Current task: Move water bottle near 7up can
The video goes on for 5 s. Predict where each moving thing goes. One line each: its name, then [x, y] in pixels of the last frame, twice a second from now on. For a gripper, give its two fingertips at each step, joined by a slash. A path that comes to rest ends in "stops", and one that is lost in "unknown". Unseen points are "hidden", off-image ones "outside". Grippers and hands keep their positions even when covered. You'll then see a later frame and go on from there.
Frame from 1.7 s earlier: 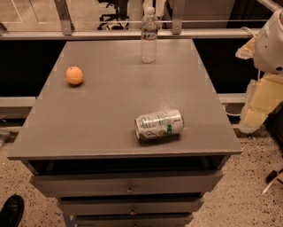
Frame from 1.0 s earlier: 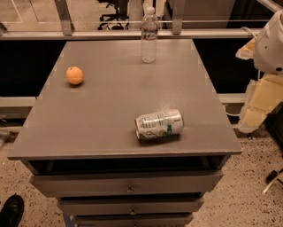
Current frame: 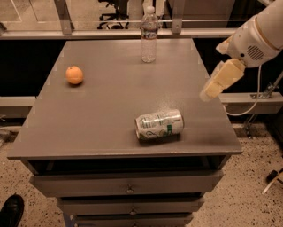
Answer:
clear plastic water bottle: [149, 36] [149, 36] [149, 36] [149, 36] [149, 36] [149, 36] [149, 36] [149, 36] [151, 35] [154, 33] [157, 29]
robot gripper: [203, 97]/[218, 48] [183, 76]/[205, 37] [171, 63]/[199, 27] [162, 58]/[195, 24] [149, 55]/[183, 25] [137, 50]/[171, 24] [134, 47]/[165, 24] [132, 44]/[161, 24] [138, 39]/[158, 27] [144, 34]/[156, 28] [147, 31]/[159, 24]

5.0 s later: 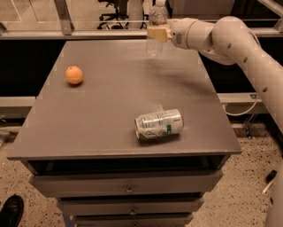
clear plastic water bottle: [157, 29] [172, 39] [186, 50] [197, 69] [198, 78] [195, 81] [193, 81] [192, 80] [195, 77] [188, 81] [189, 86]
robot gripper: [147, 31]/[159, 24] [162, 41]/[175, 34] [176, 51]/[190, 43] [185, 70]/[199, 62] [187, 78]/[201, 70] [185, 82]/[200, 73] [182, 85]/[198, 73] [181, 93]/[201, 71] [186, 102]/[210, 69] [190, 101]/[213, 68] [194, 99]/[217, 66]

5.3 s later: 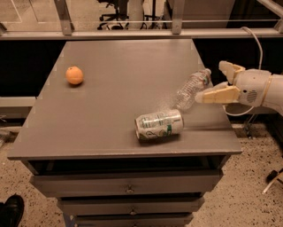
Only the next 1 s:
robot gripper: [196, 98]/[220, 65] [201, 96]/[226, 64] [207, 95]/[232, 65]

